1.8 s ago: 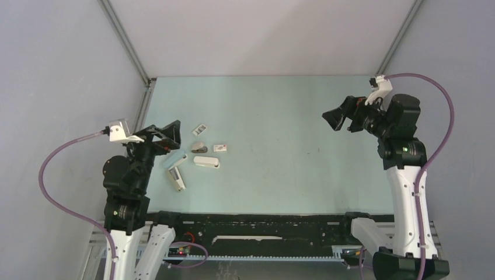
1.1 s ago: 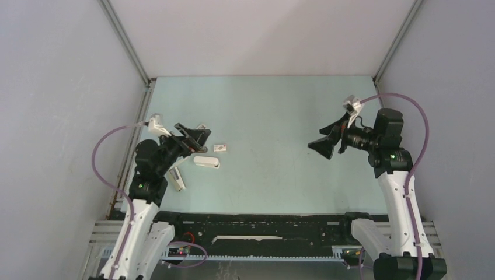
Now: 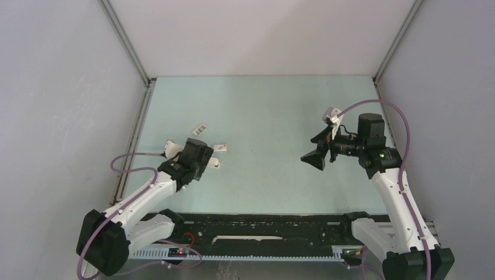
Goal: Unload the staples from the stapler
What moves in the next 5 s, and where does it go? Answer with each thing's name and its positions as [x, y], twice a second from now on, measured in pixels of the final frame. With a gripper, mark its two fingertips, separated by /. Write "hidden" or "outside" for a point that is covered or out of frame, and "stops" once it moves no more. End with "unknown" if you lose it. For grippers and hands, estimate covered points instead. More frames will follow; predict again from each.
white stapler: [207, 162] [207, 162] [207, 163] [207, 163] [211, 159] [220, 155] [235, 153] [257, 143] [263, 141] [265, 142] [270, 149]
robot's left gripper: [201, 168]/[210, 150] [206, 167]/[215, 152] [210, 167]/[215, 159] [211, 165]/[214, 160] [213, 166]/[216, 161] [221, 164]/[225, 159] [235, 162]/[238, 158] [255, 148]/[259, 146] [256, 152]/[260, 152] [256, 151]/[259, 153] [260, 157]/[262, 160]
robot's right gripper: [301, 158]/[311, 141] [301, 158]/[311, 141] [301, 158]/[310, 141] [301, 158]/[310, 141] [301, 158]/[310, 141] [301, 159]/[310, 142] [298, 160]/[306, 144] [295, 160]/[302, 146] [293, 163]/[296, 151] [285, 164]/[284, 154] [286, 158]/[285, 142]

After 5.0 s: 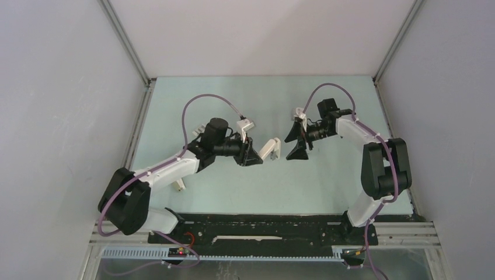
robot's right gripper: [286, 157]/[285, 141] [282, 163]/[275, 147] [280, 164]/[275, 152] [280, 160]/[277, 154] [288, 152]/[287, 146] [294, 152]/[293, 146] [291, 157]/[290, 151] [283, 166]/[282, 161] [279, 174]/[277, 163] [284, 169]/[283, 156] [287, 167]/[287, 154]

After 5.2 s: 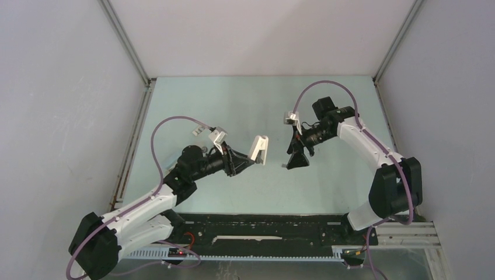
white stapler: [259, 150] [256, 148] [253, 143] [250, 134] [248, 121] [243, 117] stops
robot's left gripper: [250, 158]/[253, 161] [247, 157]/[250, 159] [244, 155]/[247, 157] [244, 143]/[247, 144] [242, 129]/[247, 128] [239, 116]/[244, 115] [236, 121]/[242, 120] [232, 116]/[242, 115] [205, 114]/[222, 114] [196, 146]/[214, 143] [204, 148]/[220, 145]
robot's right gripper: [288, 166]/[288, 152] [288, 166]/[289, 152] [289, 166]/[290, 152] [290, 165]/[292, 151] [291, 164]/[293, 150] [293, 163]/[295, 149] [295, 162]/[297, 147] [296, 162]/[299, 147] [299, 169]/[301, 146] [293, 166]/[295, 144] [293, 165]/[296, 146]

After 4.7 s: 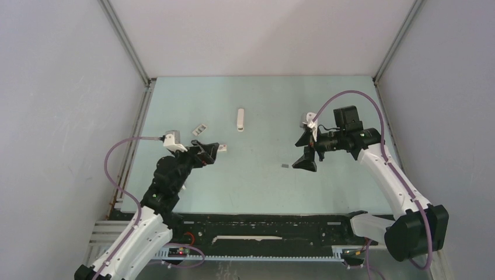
small beige and brown stapler: hidden hidden hidden [199, 148] [199, 148] [199, 148] [199, 148] [199, 148] [199, 149] [201, 153] [206, 156]
robot's left gripper: [200, 146]/[217, 143] [206, 148]/[221, 145] [210, 154]/[225, 148] [209, 138]/[223, 129] [201, 145]/[211, 138] [196, 147]/[205, 137] [196, 150]/[205, 141] [198, 150]/[203, 144] [198, 150]/[201, 146] [199, 154]/[203, 152] [205, 157]/[210, 155]

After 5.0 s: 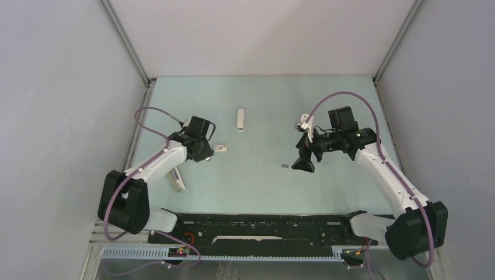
small beige and brown stapler: [205, 156] [222, 153] [238, 149] [252, 146] [257, 146] [261, 146] [265, 148] [266, 150] stops
robot's left gripper: [205, 157]/[209, 155] [217, 158]/[221, 156] [236, 156]/[240, 156] [248, 149]/[252, 151] [251, 151]/[255, 154] [256, 151]/[259, 154] [260, 152]/[262, 156] [261, 154]/[263, 158] [261, 153]/[263, 157] [263, 157]/[264, 161] [264, 157]/[266, 161]
robot's right gripper: [292, 166]/[296, 147] [290, 168]/[293, 149] [288, 169]/[290, 152] [287, 167]/[289, 153] [285, 165]/[285, 149] [281, 166]/[280, 150] [274, 159]/[272, 145] [271, 159]/[269, 151] [273, 155]/[273, 154] [275, 164]/[272, 151] [272, 160]/[271, 156]

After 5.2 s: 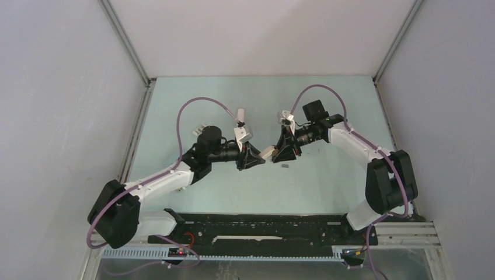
small beige and brown stapler: [269, 153] [274, 151] [276, 150] [277, 151] [276, 153] [274, 155] [258, 150] [236, 142] [230, 142] [225, 132] [219, 130]
robot's left gripper: [263, 156]/[265, 160] [265, 152]/[267, 156] [268, 152]/[269, 155] [269, 154]/[271, 157] [272, 157]/[274, 159] [269, 158]/[270, 160] [250, 152]/[253, 154] [231, 147]/[234, 148] [225, 147]/[228, 148] [221, 138]/[224, 138] [215, 136]/[218, 136]
robot's right gripper: [274, 159]/[273, 154] [284, 157]/[284, 151] [288, 156]/[288, 150] [287, 157]/[287, 152] [281, 162]/[280, 155] [280, 165]/[277, 154] [288, 160]/[287, 147] stops

